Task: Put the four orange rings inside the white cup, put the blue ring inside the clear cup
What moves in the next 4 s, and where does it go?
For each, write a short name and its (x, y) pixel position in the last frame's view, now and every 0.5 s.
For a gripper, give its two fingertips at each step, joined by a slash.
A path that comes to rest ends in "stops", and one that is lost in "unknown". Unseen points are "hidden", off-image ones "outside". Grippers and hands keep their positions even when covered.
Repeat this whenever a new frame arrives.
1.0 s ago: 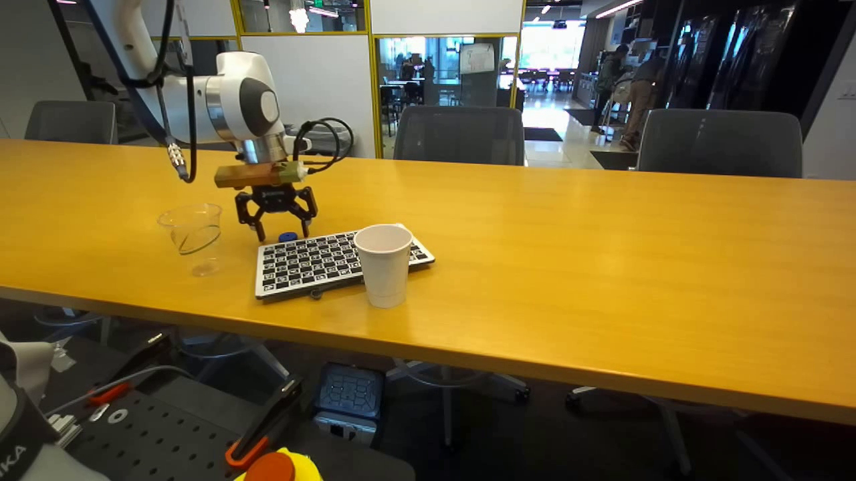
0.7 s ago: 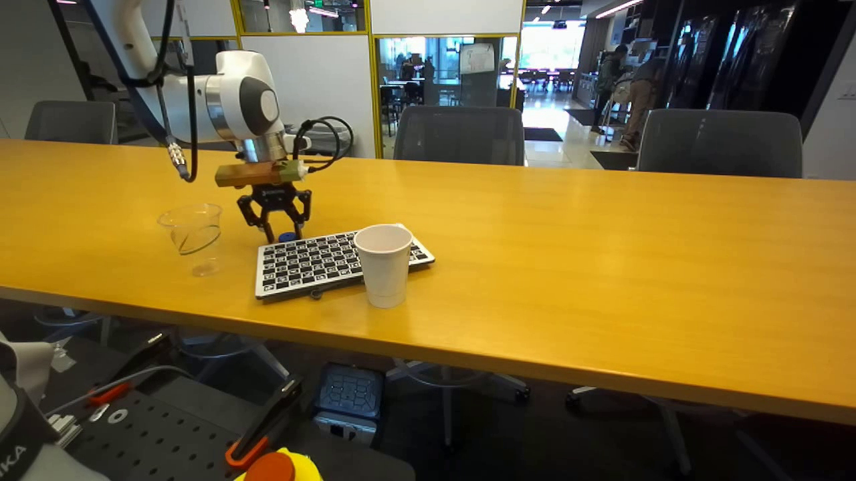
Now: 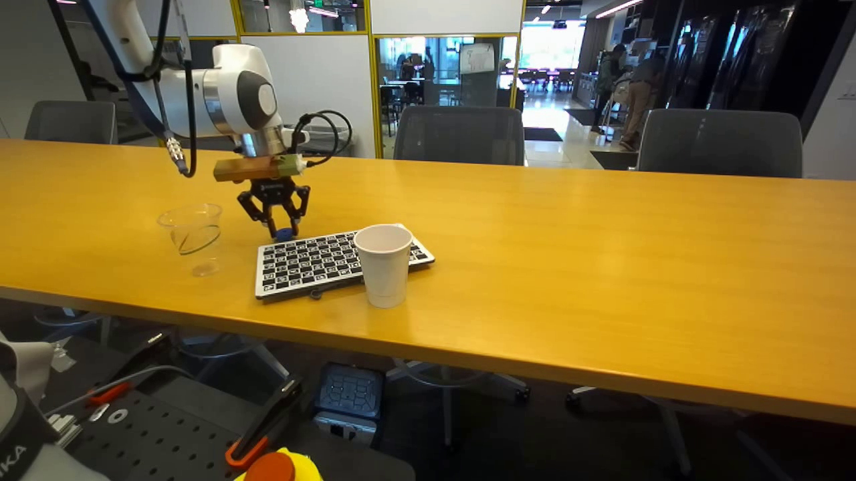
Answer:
blue ring: (284, 234) (243, 212) (203, 191) (171, 176) (174, 189) (195, 227) (210, 256) stops
gripper: (295, 233)/(276, 236) (265, 197)/(245, 199) (210, 176)/(187, 177) (187, 176)/(164, 176) (192, 192)/(169, 190) (196, 202)/(171, 199) (206, 197)/(159, 192) (198, 166)/(157, 161) (181, 129)/(140, 133)

